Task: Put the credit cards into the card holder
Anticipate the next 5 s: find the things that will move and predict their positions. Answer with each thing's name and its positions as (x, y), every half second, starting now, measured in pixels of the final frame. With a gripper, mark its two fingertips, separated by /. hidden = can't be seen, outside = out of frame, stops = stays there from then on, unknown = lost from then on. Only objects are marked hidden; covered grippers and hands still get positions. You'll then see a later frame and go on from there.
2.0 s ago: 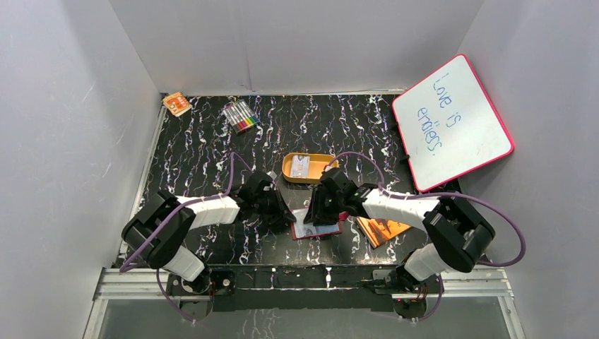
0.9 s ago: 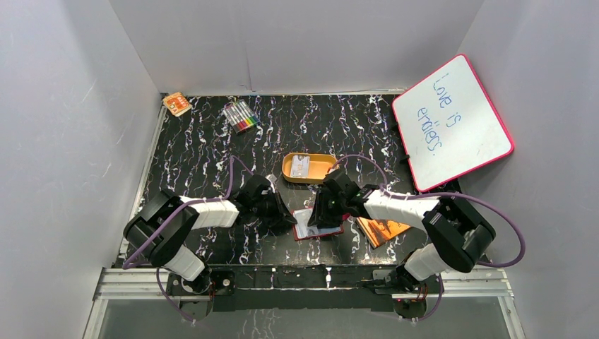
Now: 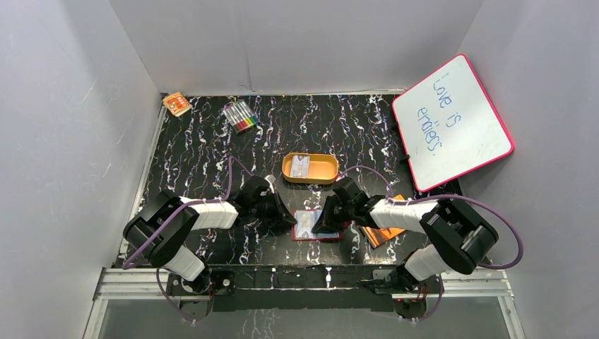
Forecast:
red card holder: (316, 225) (316, 225) (316, 226) (316, 226) (316, 226) (316, 226) (316, 226) (316, 226) (313, 226) (304, 227) (295, 228)
silver credit card: (305, 225) (305, 225) (305, 225) (305, 225) (305, 225) (305, 225) (305, 225) (305, 225) (302, 225) (292, 227) (283, 228)
robot's left gripper: (295, 222)/(296, 222) (295, 222)/(295, 222) (295, 222)/(295, 222) (294, 222)/(295, 222) (294, 222)/(295, 222) (294, 222)/(295, 222) (294, 222)/(299, 219) (294, 222)/(299, 219) (289, 222)/(298, 217) (268, 226)/(285, 218) (274, 219)/(285, 215)
robot's right gripper: (313, 230)/(313, 230) (310, 229)/(312, 230) (312, 229)/(312, 229) (314, 227)/(314, 227) (316, 228)/(316, 228) (315, 229)/(315, 229) (314, 228)/(314, 228) (313, 228)/(313, 228) (309, 220)/(317, 224) (314, 207)/(324, 209) (315, 211)/(323, 211)

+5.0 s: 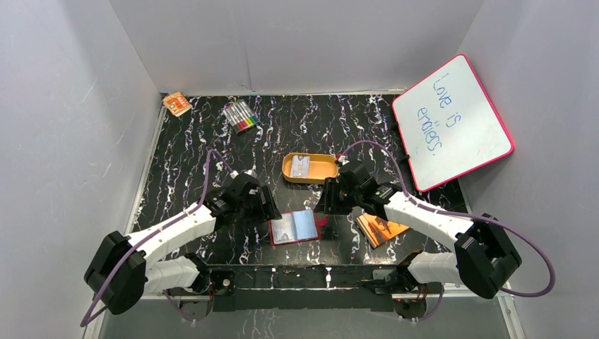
silver credit card: (299, 167) (299, 167) (299, 167) (299, 167) (299, 167) (299, 167) (302, 166) (304, 165) (307, 163) (310, 159) (314, 155)
robot's left gripper: (263, 223)/(280, 216) (286, 219)/(288, 218) (277, 225)/(280, 224) (257, 208)/(271, 203) (248, 219)/(262, 213) (247, 220)/(261, 214) (248, 222)/(261, 216) (248, 223)/(262, 216) (248, 223)/(262, 216) (250, 216)/(263, 210) (254, 213)/(267, 207)
robot's right gripper: (315, 210)/(324, 211) (315, 210)/(323, 211) (314, 200)/(325, 201) (308, 165)/(320, 169) (303, 168)/(315, 172) (303, 168)/(309, 171) (307, 168)/(311, 170) (311, 167)/(311, 168) (315, 164)/(315, 164) (319, 159)/(319, 159) (320, 156)/(320, 156)

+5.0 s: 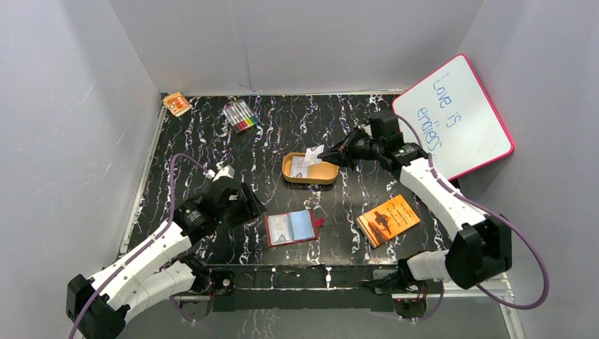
silver credit card: (314, 155) (319, 188) (323, 227) (321, 224) (322, 223) (319, 225) (316, 228) (315, 228) (314, 228) (313, 228) (316, 223)
robot's left gripper: (251, 215)/(265, 209) (261, 213)/(277, 206) (278, 219)/(295, 213) (286, 215)/(302, 211) (288, 219)/(298, 217) (290, 218)/(291, 218) stops
robot's right gripper: (319, 157)/(319, 157) (324, 180)/(324, 180) (325, 223)/(325, 223) (323, 223)/(323, 223) (326, 222)/(326, 222) (327, 224)/(327, 224) (322, 229)/(322, 229) (320, 228)/(320, 228) stops

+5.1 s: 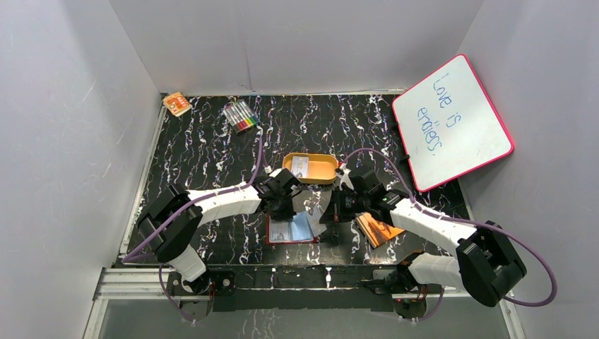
silver credit card: (316, 222) (315, 224) (311, 228) (309, 229) (306, 231) (304, 233) (301, 234) (303, 234) (305, 233) (299, 233) (294, 233)
robot's right gripper: (320, 221)/(320, 221) (319, 224)/(319, 224) (314, 227)/(314, 227) (311, 228)/(311, 228) (309, 230)/(309, 230) (304, 232)/(304, 232) (304, 233)/(304, 233) (304, 233)/(304, 233) (310, 227)/(310, 227) (300, 233)/(300, 233) (297, 233)/(297, 233)

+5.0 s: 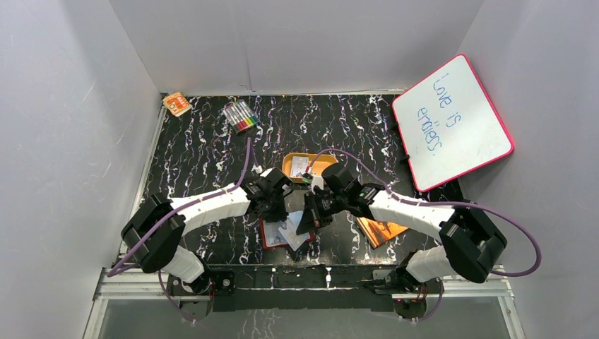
robot's left gripper: (280, 219)/(285, 218) (279, 220)/(286, 218) (275, 220)/(287, 217) (274, 219)/(286, 217) (276, 215)/(288, 213) (277, 215)/(289, 212) (277, 215)/(289, 212) (278, 214)/(290, 212) (277, 215)/(290, 212) (275, 217)/(283, 215) (261, 223)/(270, 222)
robot's right gripper: (297, 232)/(297, 232) (298, 232)/(298, 232) (304, 234)/(304, 234) (306, 232)/(306, 232) (297, 230)/(297, 230) (295, 230)/(295, 230) (293, 229)/(293, 229) (295, 228)/(295, 228) (302, 232)/(302, 232) (310, 232)/(310, 232) (303, 226)/(303, 226)

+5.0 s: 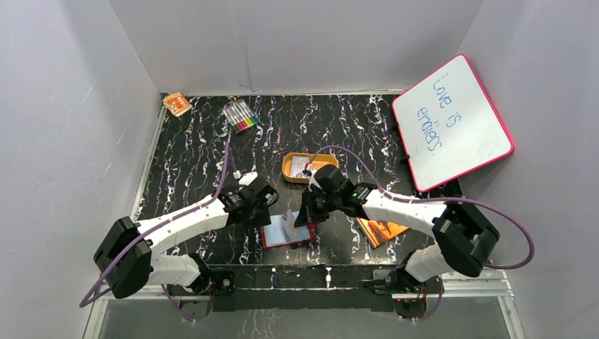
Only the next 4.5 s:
robot's left gripper: (257, 224)/(266, 222) (249, 236)/(256, 234) (251, 235)/(258, 234) (251, 236)/(258, 234) (254, 235)/(261, 233) stops

